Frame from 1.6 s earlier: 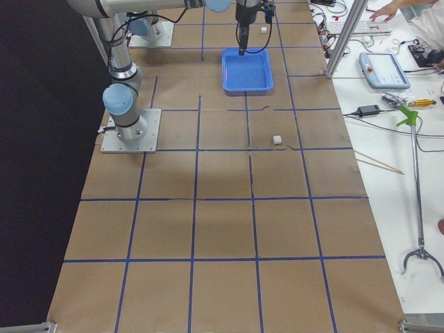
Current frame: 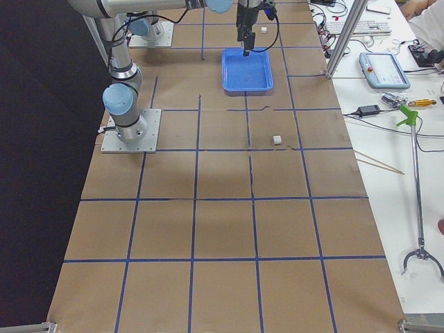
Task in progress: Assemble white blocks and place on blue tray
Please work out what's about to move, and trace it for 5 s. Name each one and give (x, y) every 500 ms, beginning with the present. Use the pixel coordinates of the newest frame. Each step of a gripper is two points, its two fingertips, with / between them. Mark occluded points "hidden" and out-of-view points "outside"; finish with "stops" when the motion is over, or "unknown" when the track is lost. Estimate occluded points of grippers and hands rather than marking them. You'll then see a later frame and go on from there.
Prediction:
white block: (264, 30) (264, 30) (264, 30) (264, 30) (264, 30) (264, 30) (264, 30) (265, 29) (260, 39) (252, 52) (247, 59)
robot's left gripper: outside/(237, 0) outside outside/(254, 4) (266, 5)/(266, 14) (265, 15)/(265, 23) (264, 24)/(264, 32) (264, 29)/(264, 32) (266, 27)/(265, 30) (265, 41)/(261, 44) (255, 54)/(250, 55) (248, 60)/(243, 60)
robot's right gripper: (240, 42)/(246, 56) (242, 50)/(255, 62) (248, 73)/(269, 80) (273, 93)/(296, 91) (283, 107)/(304, 105) (280, 121)/(300, 120) (274, 128)/(293, 126) (271, 135)/(289, 132) (268, 140)/(286, 138) (269, 140)/(285, 139) (272, 140)/(283, 138)

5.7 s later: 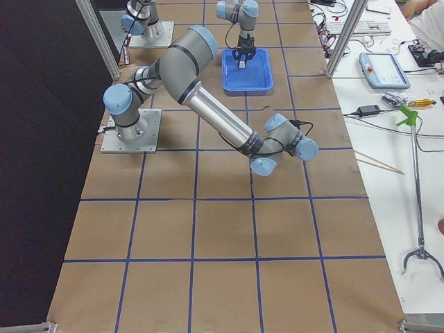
robot's left gripper: (244, 65)/(239, 65) (245, 65)/(238, 65) (246, 66)/(238, 66) (253, 58)/(238, 59) (250, 39)/(234, 40) (248, 15)/(234, 21) outside/(237, 9) outside/(241, 2) outside outside outside
robot's right gripper: (275, 138)/(282, 137) (278, 125)/(285, 125) (266, 102)/(273, 101) (258, 90)/(265, 90) (257, 82)/(263, 82) (253, 78)/(260, 78) (252, 77)/(259, 78) (250, 73)/(257, 74) (249, 66)/(255, 66) (245, 68)/(251, 68) (241, 69)/(247, 69)

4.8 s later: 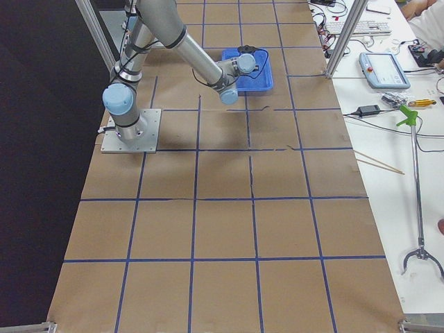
robot's right gripper: (242, 69)/(248, 69) (239, 69)/(245, 69) (239, 69)/(245, 69) (239, 69)/(245, 69) (239, 69)/(245, 69) (238, 69)/(245, 69) (238, 68)/(246, 69) (240, 64)/(255, 66) (243, 65)/(259, 69) (244, 69)/(258, 79) (241, 66)/(247, 79)

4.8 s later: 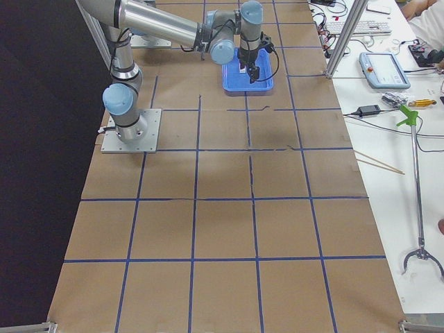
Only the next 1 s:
robot's right gripper: (243, 69)/(252, 82) (240, 56)/(242, 70) (238, 47)/(237, 62)

